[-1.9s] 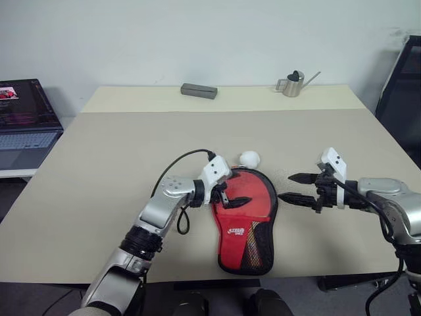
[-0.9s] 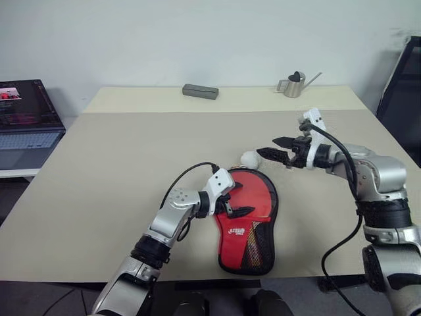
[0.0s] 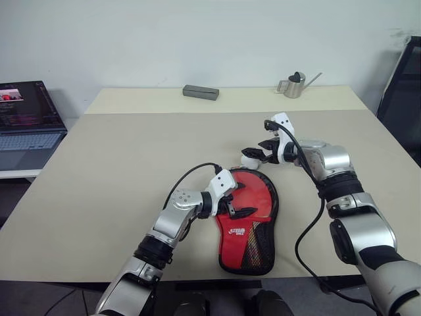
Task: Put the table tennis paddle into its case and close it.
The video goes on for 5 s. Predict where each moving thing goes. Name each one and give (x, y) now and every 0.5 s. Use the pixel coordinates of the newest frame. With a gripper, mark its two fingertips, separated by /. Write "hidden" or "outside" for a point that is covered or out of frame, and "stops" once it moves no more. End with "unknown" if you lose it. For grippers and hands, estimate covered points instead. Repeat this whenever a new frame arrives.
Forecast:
red and black paddle case: (245, 219) (245, 219) (245, 219) (245, 219) (245, 219) (246, 219) (247, 219) (249, 220) (250, 220) (251, 222) (253, 224)
white plush keychain: (251, 160) (249, 159) (247, 157) (246, 156) (252, 155) (262, 156) (276, 166) (289, 187) (297, 210) (300, 231) (302, 240)
left gripper: (258, 209)/(246, 186) (258, 210)/(246, 186) (258, 210)/(247, 186) (258, 210)/(247, 186) (258, 211)/(247, 187) (259, 211)/(247, 188) (261, 212)/(248, 189) (262, 213)/(249, 189) (263, 213)/(250, 190) (264, 214)/(252, 191) (266, 216)/(255, 192)
right gripper: (241, 151)/(257, 144) (238, 158)/(252, 151) (238, 160)/(249, 153) (239, 159)/(249, 153) (246, 158)/(254, 153) (256, 159)/(263, 154) (269, 168)/(276, 164) (282, 189)/(289, 185) (290, 213)/(297, 208) (292, 236)/(300, 229) (293, 248)/(302, 238)

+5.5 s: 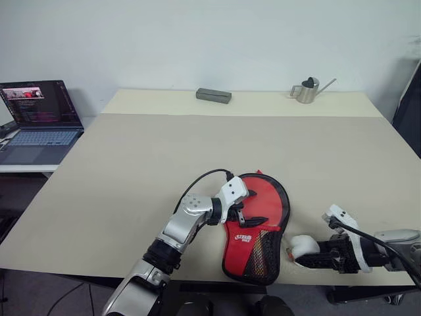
red and black paddle case: (255, 226) (255, 226) (255, 225) (253, 225) (249, 224) (247, 224) (240, 216) (237, 213) (241, 213) stops
white plush keychain: (305, 249) (312, 222) (303, 238) (300, 238) (297, 236) (294, 234) (288, 228) (287, 227) (290, 229) stops
left gripper: (268, 219)/(257, 194) (269, 218)/(258, 193) (268, 217)/(257, 192) (269, 203)/(255, 180) (232, 190)/(220, 168) (230, 191)/(216, 170) (232, 193)/(219, 171) (234, 194)/(221, 172) (241, 200)/(230, 177) (252, 205)/(243, 180) (255, 216)/(249, 190)
right gripper: (294, 260)/(304, 246) (302, 229)/(310, 220) (297, 220)/(307, 210) (266, 180)/(280, 171) (251, 180)/(264, 171) (249, 173)/(256, 171) (238, 165)/(246, 163) (234, 163)/(241, 161) (255, 160)/(262, 156) (279, 185)/(285, 179) (291, 205)/(297, 197)

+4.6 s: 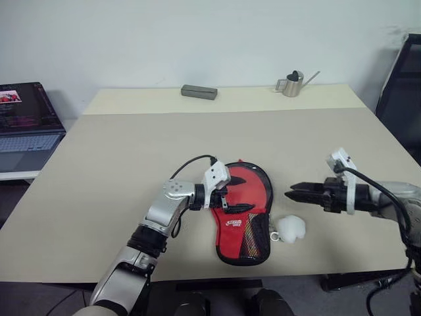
red and black paddle case: (243, 213) (243, 213) (243, 213) (245, 213) (247, 213) (251, 213) (254, 215) stops
white plush keychain: (291, 229) (291, 229) (291, 229) (295, 230) (300, 231) (307, 229) (305, 228) (310, 242) (307, 287) (298, 296) (277, 306)
left gripper: (255, 206)/(246, 181) (255, 218)/(250, 192) (256, 218)/(250, 192) (258, 218)/(252, 193) (259, 219)/(254, 192) (263, 219)/(259, 192) (266, 220)/(261, 195) stops
right gripper: (284, 194)/(290, 187) (293, 207)/(299, 200) (286, 219)/(291, 211) (290, 223)/(296, 216) (296, 229)/(301, 221) (303, 230)/(309, 223) (301, 230)/(307, 221) (306, 245)/(312, 235) (305, 292)/(310, 278) (299, 301)/(303, 282) (291, 291)/(290, 266)

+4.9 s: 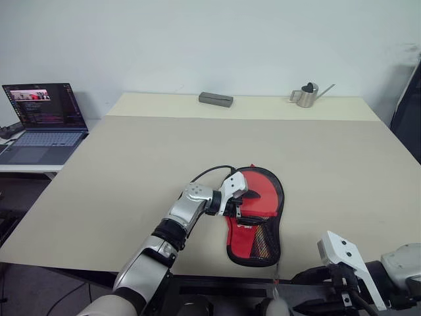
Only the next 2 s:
white plush keychain: (278, 309) (276, 297) (271, 303) (270, 296) (269, 292)
left gripper: (266, 221)/(261, 196) (268, 221)/(262, 195) (242, 215)/(234, 188) (211, 189)/(192, 170) (198, 178)/(176, 162)
right gripper: (293, 308)/(290, 282) (285, 222)/(288, 205) (274, 180)/(280, 169) (290, 161)/(297, 152) (299, 151)/(306, 143)

